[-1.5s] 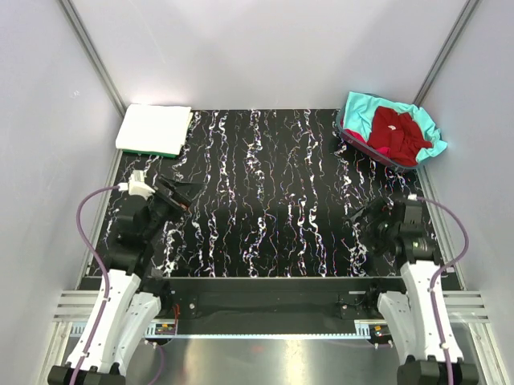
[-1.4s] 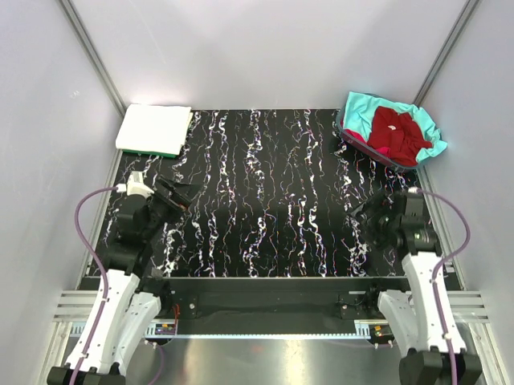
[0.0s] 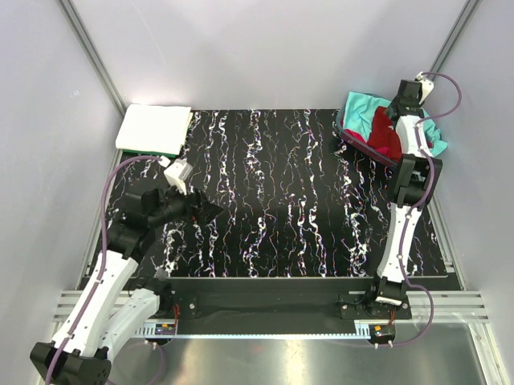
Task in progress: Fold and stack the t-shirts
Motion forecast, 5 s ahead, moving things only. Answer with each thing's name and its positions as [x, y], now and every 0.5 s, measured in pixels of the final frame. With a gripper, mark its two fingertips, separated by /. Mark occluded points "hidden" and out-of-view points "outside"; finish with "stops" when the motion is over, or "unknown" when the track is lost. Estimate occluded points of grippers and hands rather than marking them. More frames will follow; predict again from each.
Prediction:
dark red t-shirt: [398, 136] [406, 101] [414, 66] [405, 53] [350, 134] [295, 215] [289, 224] [289, 224] [291, 219] [335, 188] [328, 180]
left gripper: [224, 209]/[206, 224] [222, 202]/[203, 219] [220, 195]/[200, 215] [222, 191]/[201, 211] [243, 199]/[223, 210] [265, 208]/[245, 209] [270, 199]/[251, 199] [270, 195]/[257, 197] [278, 173]/[272, 175] [282, 106]/[279, 109] [250, 85]/[244, 89]
right gripper: [389, 117]/[394, 120] outside outside outside outside [300, 240]/[315, 249] [292, 233]/[308, 243] [290, 231]/[304, 241] [315, 207]/[321, 211] [347, 175]/[350, 179] [310, 169]/[317, 173]

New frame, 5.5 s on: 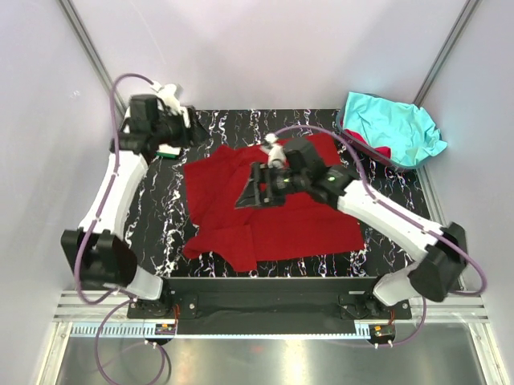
dark red t-shirt: [271, 203] [271, 203] [270, 193] [269, 187] [267, 185] stops
left gripper: [209, 138]/[193, 145] [237, 203]/[224, 203] [243, 188]/[231, 187] [234, 176]/[223, 174] [249, 198]/[237, 196] [253, 202]/[241, 199] [251, 203]/[240, 200] [250, 202]/[239, 200] [245, 203]/[235, 201] stops
right gripper: [235, 207]/[255, 206] [304, 214]/[318, 221] [324, 216]/[338, 225] [326, 214]/[341, 223] [327, 222]/[341, 230] [328, 226]/[342, 234] [328, 227]/[342, 235] [328, 229]/[341, 237] [328, 230]/[341, 237] stops

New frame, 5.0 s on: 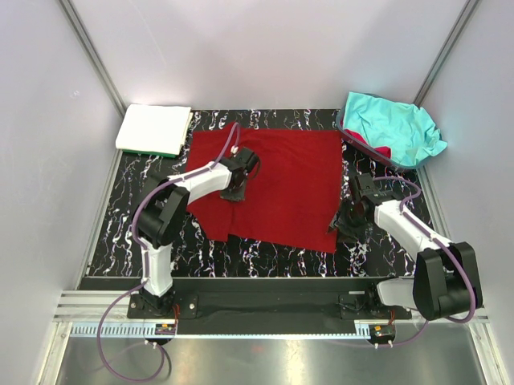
dark red t-shirt: [263, 185] [263, 185] [263, 185] [263, 185] [259, 179] [249, 167] [233, 173] [203, 221] [238, 234] [264, 193] [250, 134]
left gripper: [242, 201]/[231, 200] [238, 197]/[228, 197] [213, 204]/[204, 205] [206, 207]/[199, 209] [191, 186]/[187, 189] [167, 146]/[164, 150] [150, 118]/[148, 122] outside [151, 92]/[148, 96] [213, 100]/[211, 103] [181, 35]/[180, 40]
right gripper: [327, 233]/[339, 241] [326, 237]/[338, 246] [330, 245]/[337, 255] [331, 243]/[336, 253] [333, 222]/[338, 231] [337, 185]/[341, 191] [348, 159]/[351, 163] [373, 161]/[376, 166] [353, 154]/[356, 158] [360, 150]/[363, 154] [365, 120]/[368, 124]

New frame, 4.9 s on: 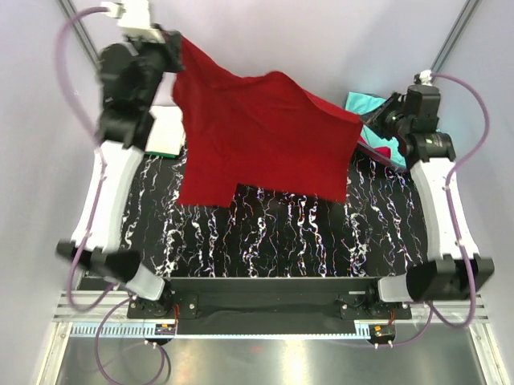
dark red t-shirt: [259, 132] [197, 146] [230, 207] [267, 237] [275, 224] [281, 213] [281, 221] [281, 227] stops
left gripper: [181, 35]/[180, 40] outside [161, 34]/[158, 39] [217, 117]/[215, 121] [217, 117]/[215, 121] [216, 117]/[213, 121] [212, 148]/[209, 151] [209, 166]/[206, 168] [207, 189]/[204, 191] [206, 195]/[203, 197] [206, 200]/[203, 203]
right gripper: [360, 118]/[363, 122] [400, 135]/[403, 140] [365, 143]/[368, 148] [355, 158]/[358, 161] [362, 153]/[365, 157] [368, 148]/[371, 152] [368, 153]/[371, 157] [380, 159]/[383, 162] [376, 174]/[379, 177] [375, 190]/[378, 194] [367, 190]/[380, 198]

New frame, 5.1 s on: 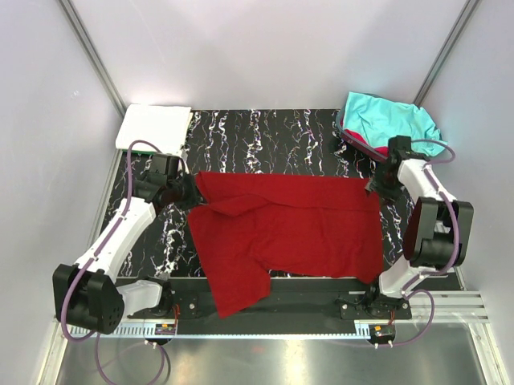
left gripper: [206, 202]/[203, 205] [209, 201]/[205, 202] [212, 180]/[209, 182] [210, 171]/[207, 172] [210, 168]/[207, 170] [211, 169]/[208, 170] [212, 169]/[209, 171] [213, 169]/[210, 171] [213, 169]/[210, 171] [211, 177]/[208, 179] [210, 197]/[207, 199]
right gripper: [365, 190]/[380, 200] [277, 194]/[291, 201] [248, 208]/[261, 214] [245, 212]/[257, 216] [243, 210]/[254, 214] [241, 206]/[252, 211] [240, 204]/[250, 209] [240, 205]/[249, 209] [240, 206]/[248, 209] [243, 208]/[247, 209] [247, 217]/[250, 217]

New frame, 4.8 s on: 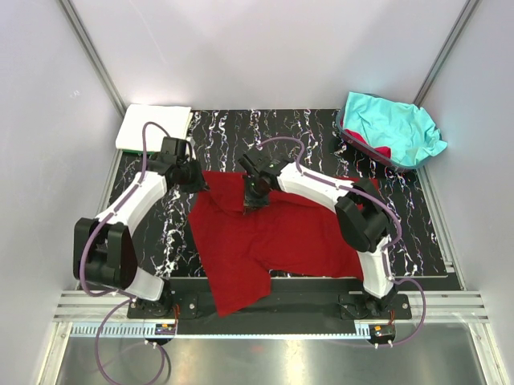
left gripper: [209, 188]/[206, 191] [214, 214]/[210, 216] [214, 222]/[210, 223] [214, 223]/[210, 225] [214, 221]/[211, 222] [215, 221]/[211, 222] [215, 223]/[212, 224] [216, 230]/[213, 232] [219, 225]/[205, 228] [213, 190]/[197, 194] [208, 173]/[194, 176]
right gripper: [244, 213]/[247, 213] [253, 227]/[256, 227] [251, 228]/[255, 228] [249, 230]/[253, 230] [251, 227]/[255, 227] [255, 229]/[258, 229] [257, 228]/[260, 228] [263, 227]/[266, 227] [270, 228]/[277, 228] [301, 206]/[314, 208] [327, 192]/[342, 197]

